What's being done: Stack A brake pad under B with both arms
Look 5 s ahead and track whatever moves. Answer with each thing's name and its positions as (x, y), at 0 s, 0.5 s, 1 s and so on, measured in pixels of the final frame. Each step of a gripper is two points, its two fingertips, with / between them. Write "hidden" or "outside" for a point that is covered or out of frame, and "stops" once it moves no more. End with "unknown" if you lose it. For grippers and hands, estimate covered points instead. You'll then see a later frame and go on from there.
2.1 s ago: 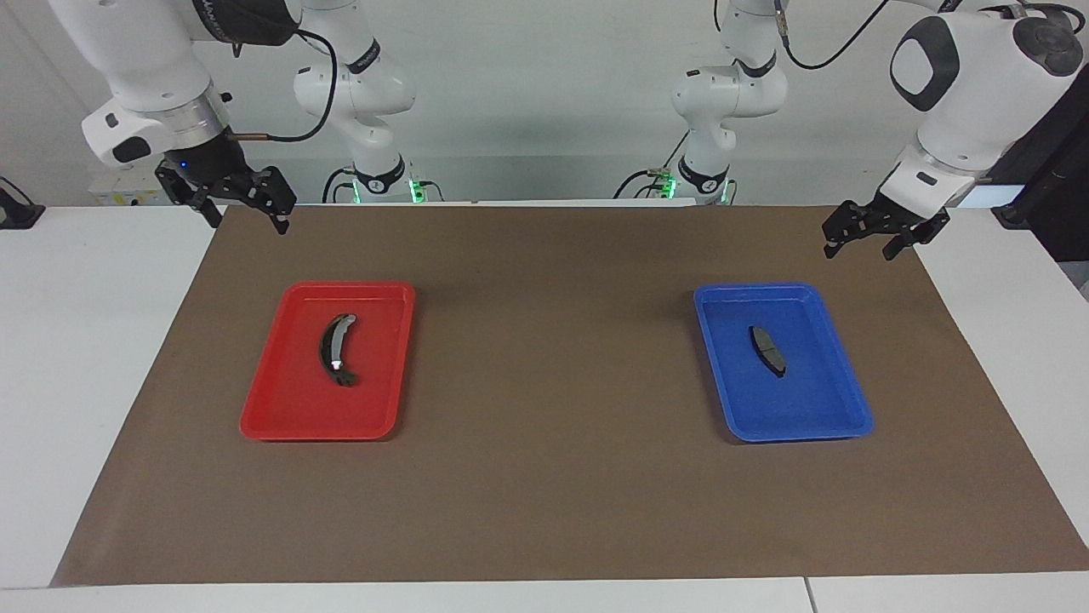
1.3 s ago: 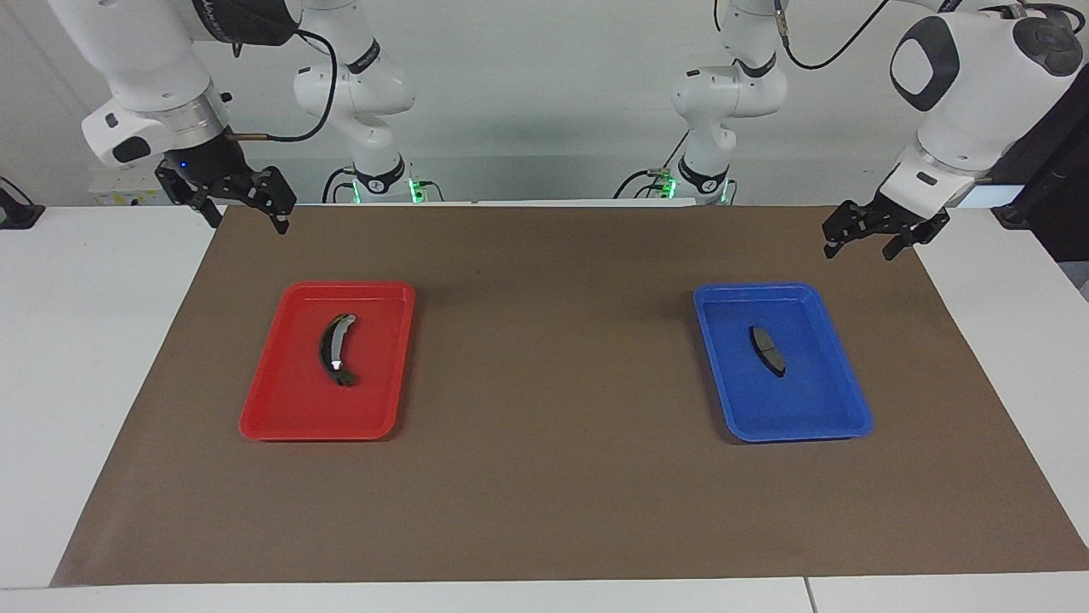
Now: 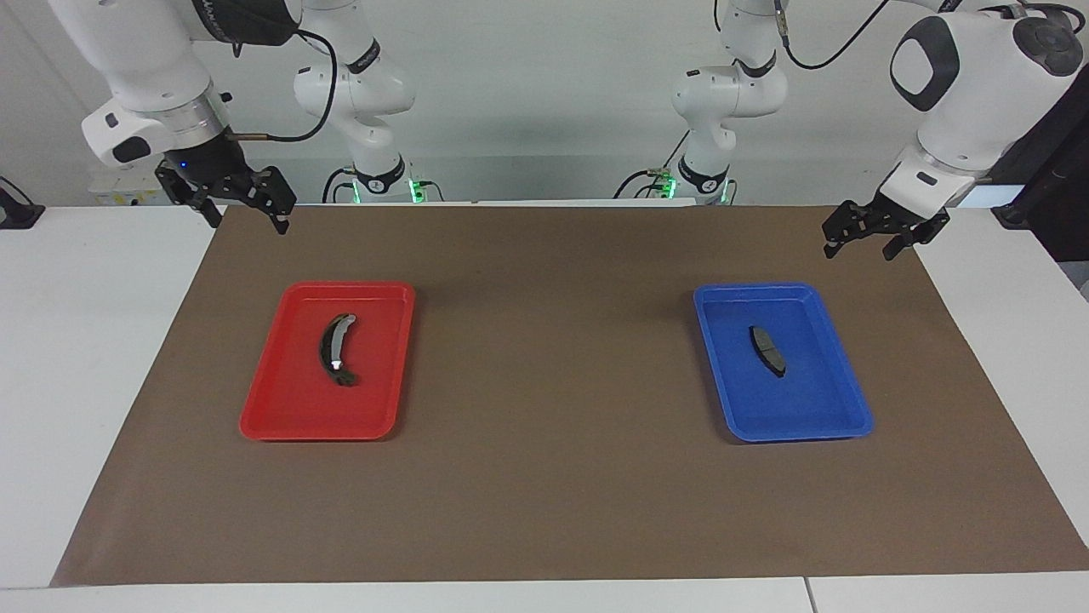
small flat dark brake pad: (767, 351) (767, 351) (767, 351) (767, 351) (767, 351) (767, 351) (770, 346) (726, 343) (636, 351) (607, 359) (607, 359)
robot's left gripper: (836, 251)/(892, 252) (836, 251)/(891, 252) (838, 259)/(894, 260) (814, 307)/(866, 308) (774, 342)/(818, 337) (762, 346)/(796, 342) (775, 352)/(792, 349) (715, 337)/(733, 336) (614, 350)/(631, 350) (592, 356)/(627, 356) (634, 346)/(679, 343)
robot's right gripper: (218, 222)/(280, 228) (218, 222)/(280, 228) (218, 222)/(280, 228) (217, 222)/(280, 228) (217, 222)/(280, 228) (217, 222)/(280, 228) (217, 222)/(280, 228) (224, 243)/(284, 249) (275, 306)/(327, 307) (303, 342)/(350, 339) (310, 351)/(355, 346)

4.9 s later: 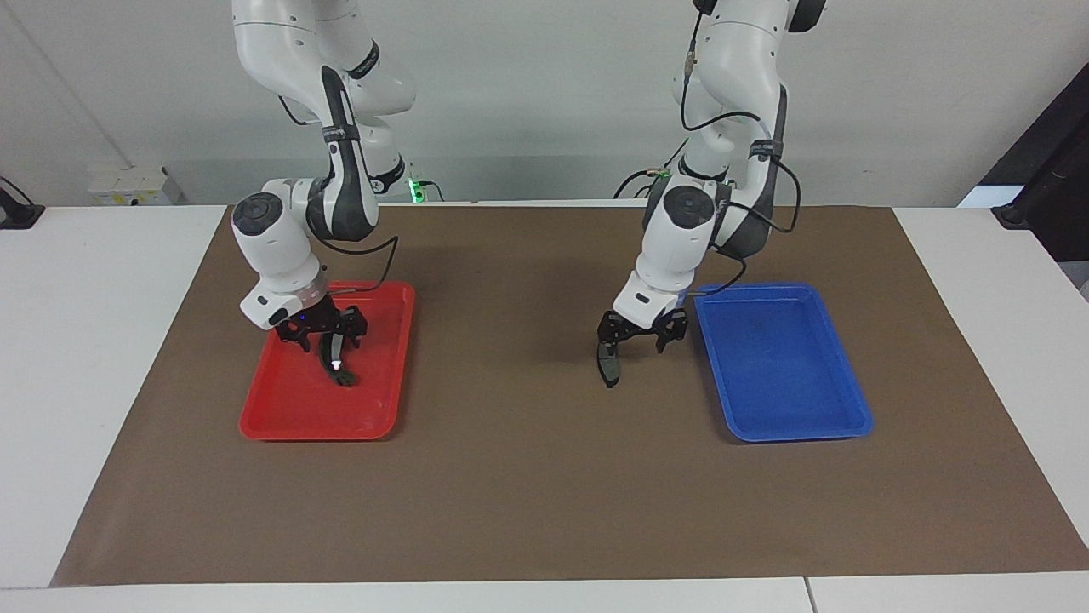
curved black and grey brake shoe: (337, 349) (337, 349) (340, 346) (370, 340) (469, 336) (549, 346) (592, 342) (603, 344) stops
robot's left gripper: (615, 351)/(660, 348) (721, 332)/(768, 330) (793, 299)/(842, 298) (843, 260)/(898, 258) stops
robot's right gripper: (309, 349)/(355, 346) (316, 351)/(354, 346) (325, 352)/(346, 349) (348, 340)/(371, 337) (453, 329)/(475, 328) (536, 343)/(558, 343) (575, 338)/(596, 337) (583, 344)/(603, 343) (589, 348)/(610, 347) stops

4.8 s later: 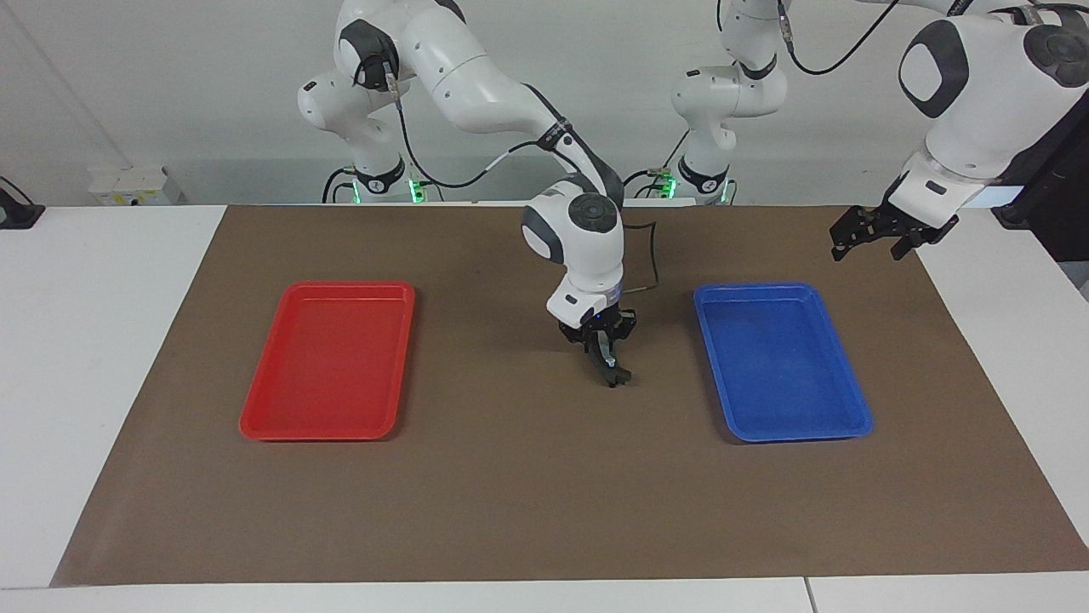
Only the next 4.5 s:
robot's right gripper: (588, 351)/(609, 349) (588, 354)/(609, 353) (577, 352)/(620, 350) (491, 357)/(543, 362) (333, 326)/(391, 336) (233, 258)/(293, 270) (229, 220)/(289, 230) (218, 218)/(276, 228) stops

